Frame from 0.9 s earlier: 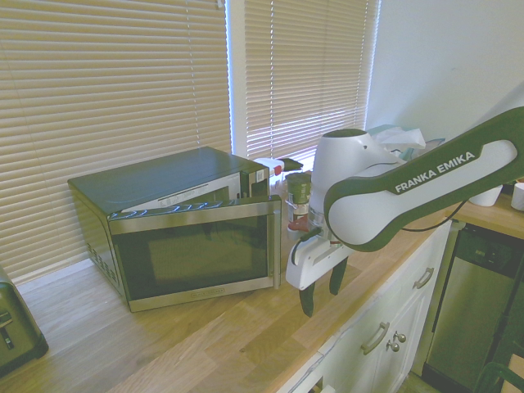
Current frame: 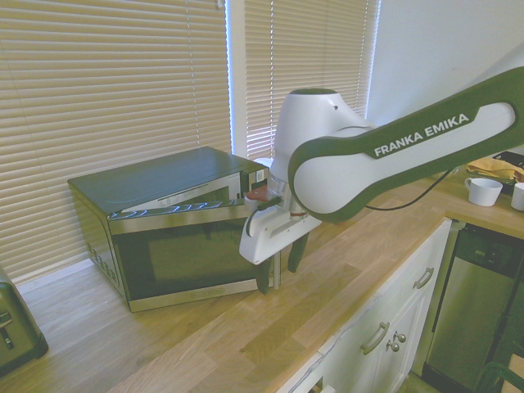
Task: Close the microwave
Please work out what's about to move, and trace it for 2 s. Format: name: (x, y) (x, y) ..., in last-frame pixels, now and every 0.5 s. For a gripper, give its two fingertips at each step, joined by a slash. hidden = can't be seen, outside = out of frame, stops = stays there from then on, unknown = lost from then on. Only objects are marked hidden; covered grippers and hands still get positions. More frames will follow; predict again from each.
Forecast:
microwave door: (199, 253) (199, 252) (192, 242) (184, 238) (178, 236)
robot gripper: (264, 293)/(292, 273) (234, 262)/(267, 246) (209, 231)/(242, 221) (197, 222)/(229, 211) (202, 233)/(232, 220)

